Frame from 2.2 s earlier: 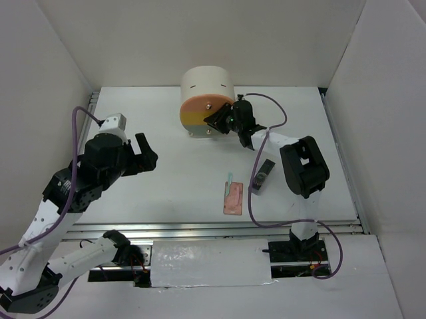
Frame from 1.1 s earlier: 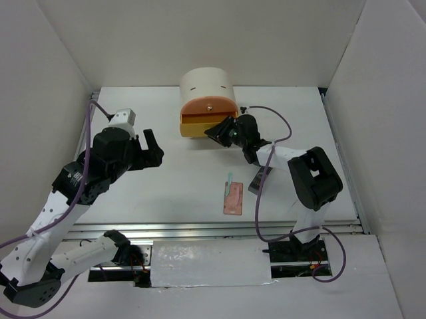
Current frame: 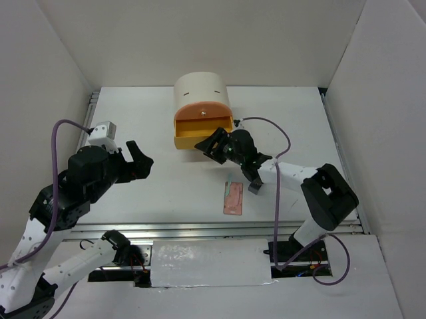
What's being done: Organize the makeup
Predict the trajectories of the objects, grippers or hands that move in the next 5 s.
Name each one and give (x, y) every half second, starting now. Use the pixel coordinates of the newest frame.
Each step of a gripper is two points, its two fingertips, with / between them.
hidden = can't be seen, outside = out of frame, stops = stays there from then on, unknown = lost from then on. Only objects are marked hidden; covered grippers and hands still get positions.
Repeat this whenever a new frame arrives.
black rectangular makeup box: (262, 176) (262, 176) (262, 176) (263, 175) (268, 167) (237, 142) (209, 130) (203, 130) stops
robot's left gripper: (128, 162)/(153, 159) (128, 164)/(154, 160) (128, 165)/(155, 161) (127, 166)/(153, 162) (129, 165)/(155, 162) (130, 164)/(156, 161) (124, 166)/(150, 163) (121, 169)/(147, 167) (123, 169)/(149, 169) (122, 170)/(148, 170) (121, 173)/(146, 172)
robot's right gripper: (197, 144)/(205, 151) (225, 143)/(241, 158) (254, 167)/(272, 182) (257, 177)/(268, 185) (265, 164)/(273, 172) (236, 140)/(242, 150) (202, 121)/(205, 132) (201, 123)/(205, 134) (198, 113)/(201, 129) (204, 122)/(204, 123) (223, 147)/(223, 147)

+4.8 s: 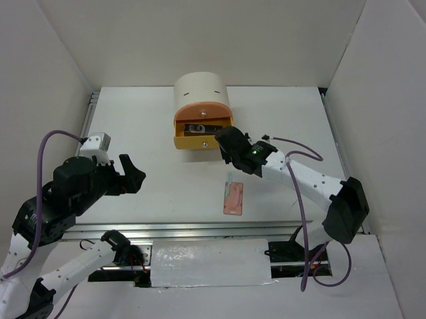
robot's left gripper: (120, 173)/(146, 172) (122, 172)/(148, 171) (121, 173)/(146, 170) (119, 171)/(145, 167) (122, 173)/(148, 168) (123, 174)/(149, 169) (122, 178)/(147, 172) (122, 178)/(148, 172) (123, 177)/(148, 171) (132, 172)/(157, 167) (133, 172)/(158, 167)
robot's right gripper: (222, 143)/(222, 143) (218, 144)/(218, 144) (210, 135)/(210, 135) (205, 128)/(205, 128) (214, 136)/(218, 148) (205, 136)/(209, 147) (201, 131)/(204, 139) (201, 132)/(203, 138) (201, 132)/(203, 136) (203, 137)/(205, 141) (197, 143)/(198, 147)

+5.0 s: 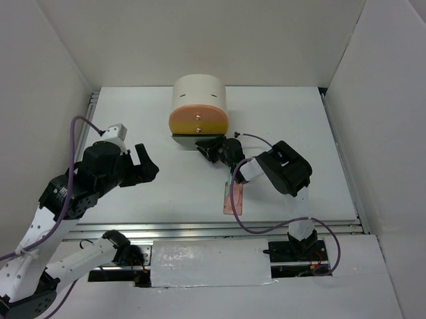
round cream organizer with colored drawers: (198, 111) (197, 115) (196, 119) stops
thin teal makeup tool: (228, 184) (228, 184) (228, 184) (228, 184) (228, 184) (228, 184) (228, 184) (228, 184) (227, 184) (223, 181) (214, 170)
robot's left gripper: (133, 171)/(158, 167) (131, 175)/(155, 171) (127, 180)/(152, 175) (124, 184)/(149, 180) (125, 181)/(150, 176) (142, 181)/(166, 175) (140, 182)/(164, 175) (137, 184)/(162, 178) stops
robot's right gripper: (197, 143)/(199, 147) (195, 152)/(197, 155) (197, 160)/(199, 164) (194, 162)/(199, 171) (195, 150)/(206, 163) (225, 164)/(242, 171) (231, 181)/(244, 182) (226, 181)/(237, 182) (228, 180)/(231, 180) (224, 175)/(227, 176) (213, 163)/(216, 163)

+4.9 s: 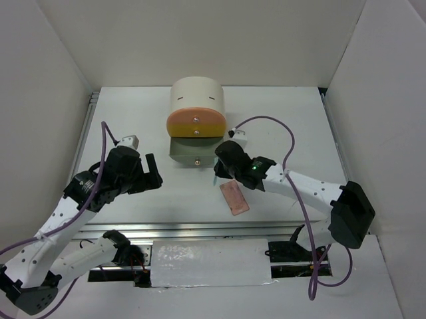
thin teal makeup tool: (216, 173) (201, 156) (195, 146) (194, 145) (192, 144) (192, 144) (192, 144) (192, 144) (192, 144) (192, 144) hidden
flat pink makeup package: (234, 197) (234, 197) (234, 197) (234, 197) (234, 197) (234, 197) (234, 197) (233, 201) (230, 204) (224, 194) (211, 164)
robot's left gripper: (137, 184)/(162, 179) (134, 186)/(158, 181) (128, 191)/(153, 187) (136, 190)/(161, 188) (208, 189)/(232, 191) (227, 189)/(248, 189) (225, 196)/(242, 195) (231, 197)/(239, 196) (227, 201)/(234, 201) (222, 192)/(229, 192) (198, 153)/(204, 150)
robot's right gripper: (216, 167)/(219, 167) (192, 141)/(194, 143) (203, 139)/(208, 146) (212, 136)/(224, 149) (274, 134)/(289, 153) (287, 146)/(303, 163) (283, 150)/(302, 164) (286, 148)/(304, 161) (286, 148)/(305, 160) (284, 144)/(303, 157) (280, 139)/(299, 153)

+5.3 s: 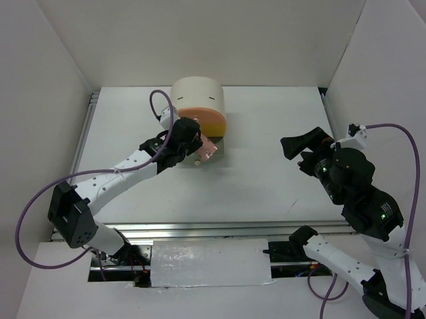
round cream organizer with colored drawers: (196, 120) (196, 120) (196, 120) (196, 120) (196, 120) (196, 120) (196, 119) (197, 117) (198, 114) (198, 112) (199, 109)
flat pink makeup package: (202, 144) (201, 139) (198, 136) (197, 141) (196, 147) (196, 147) (196, 147) (198, 144) (199, 140) (199, 137) hidden
robot's left gripper: (194, 141)/(199, 137) (192, 128)/(196, 123) (193, 137)/(195, 132) (191, 145)/(197, 134) (189, 149)/(200, 132) (182, 181)/(182, 181) (194, 173)/(194, 173) (195, 162)/(195, 162) (195, 156)/(195, 156) (192, 148)/(192, 148) (191, 143)/(191, 143)
robot's right gripper: (282, 136)/(301, 150) (289, 137)/(307, 150) (298, 136)/(315, 149) (301, 137)/(318, 149) (299, 138)/(316, 150) (285, 149)/(287, 150) (286, 150)/(287, 150) (296, 148)/(296, 148) (293, 145)/(294, 145) stops

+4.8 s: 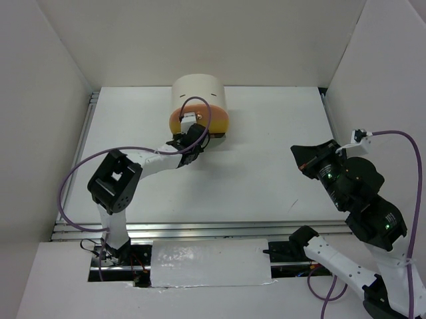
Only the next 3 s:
robot's left gripper: (192, 144)/(192, 144) (192, 140)/(192, 140) (192, 137)/(192, 137) (191, 135)/(191, 135) (187, 137)/(196, 136) (167, 135)/(190, 130) (100, 139)/(129, 127)
robot's right gripper: (292, 144)/(292, 144) (289, 142)/(289, 142) (287, 139)/(287, 140) (287, 139)/(287, 140) (285, 139)/(285, 140) (277, 131)/(294, 141) (293, 123)/(320, 130)

